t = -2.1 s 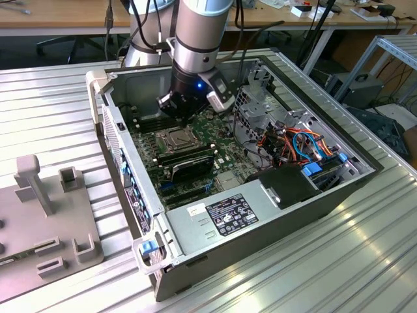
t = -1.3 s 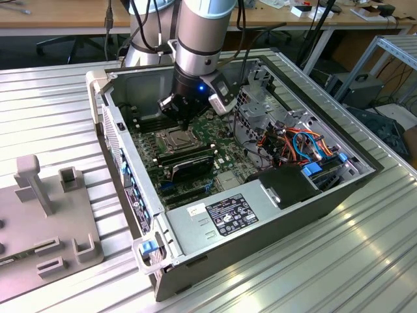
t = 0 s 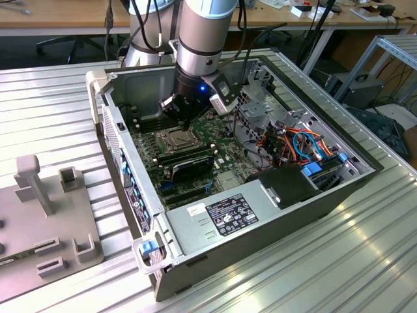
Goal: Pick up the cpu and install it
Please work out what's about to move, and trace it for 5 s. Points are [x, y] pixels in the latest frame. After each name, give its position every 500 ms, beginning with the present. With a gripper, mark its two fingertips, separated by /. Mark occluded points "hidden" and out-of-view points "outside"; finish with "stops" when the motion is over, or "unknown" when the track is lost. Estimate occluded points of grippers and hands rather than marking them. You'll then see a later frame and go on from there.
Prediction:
gripper: [185, 127]/[185, 127] [186, 127]/[186, 127] [187, 127]/[186, 127] [187, 127]/[186, 127] [187, 126]/[187, 126] [188, 126]/[188, 126] [189, 127]/[189, 127] [191, 130]/[191, 130] [193, 133]/[192, 133] [192, 134]/[192, 135] [190, 136]/[190, 136]

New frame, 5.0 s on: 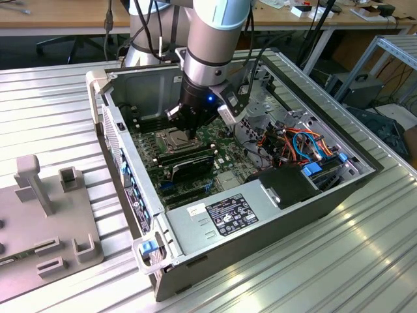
gripper: [190, 136]/[190, 136] [189, 136]/[188, 137] [188, 137]/[188, 137] [188, 137]/[187, 137] [187, 137]/[187, 137] [186, 137]/[186, 137] [186, 137]/[186, 137] [185, 137]/[184, 138] stops

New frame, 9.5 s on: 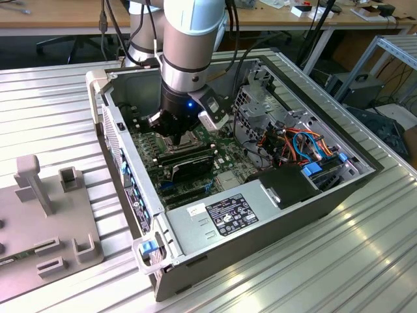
gripper: [176, 141]/[176, 141] [175, 142]/[175, 142] [175, 142]/[175, 142] [174, 143]/[174, 143] [174, 144]/[173, 144] [173, 145]/[172, 145] [172, 147]/[172, 147] stops

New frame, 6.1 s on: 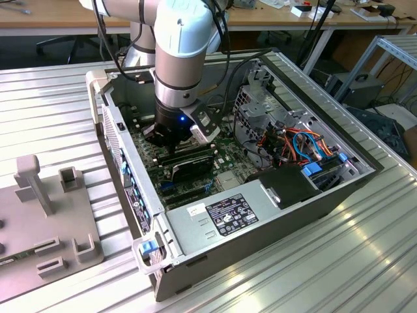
gripper: [171, 150]/[171, 150] [171, 149]/[170, 149] [170, 148]/[170, 148] [170, 147]/[170, 147] [170, 145]/[170, 145] [171, 138]/[170, 138] [173, 137]/[173, 137] [175, 135]/[174, 135] [176, 130]/[176, 131] [179, 130]/[179, 130] [182, 132]/[181, 132]

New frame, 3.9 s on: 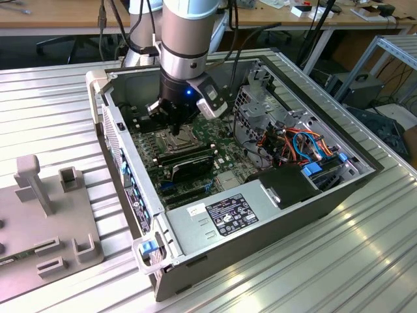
gripper: [176, 131]/[175, 131] [179, 130]/[179, 130] [181, 132]/[181, 132] [183, 134]/[183, 134] [183, 133]/[183, 133] [184, 134]/[183, 134] [183, 134]/[183, 134] [183, 135]/[183, 135] [182, 136]/[182, 136] [180, 139]/[180, 139] [178, 141]/[178, 141]

